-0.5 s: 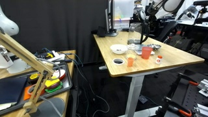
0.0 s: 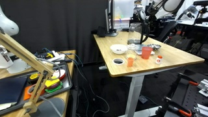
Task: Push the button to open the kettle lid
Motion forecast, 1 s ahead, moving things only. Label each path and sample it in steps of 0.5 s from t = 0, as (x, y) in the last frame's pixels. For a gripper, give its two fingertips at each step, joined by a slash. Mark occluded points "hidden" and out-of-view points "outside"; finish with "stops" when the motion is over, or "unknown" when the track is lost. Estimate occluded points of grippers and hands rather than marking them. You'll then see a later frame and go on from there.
black robot gripper: (145, 23)/(147, 23) (150, 19)/(151, 20) (151, 19)/(153, 20)

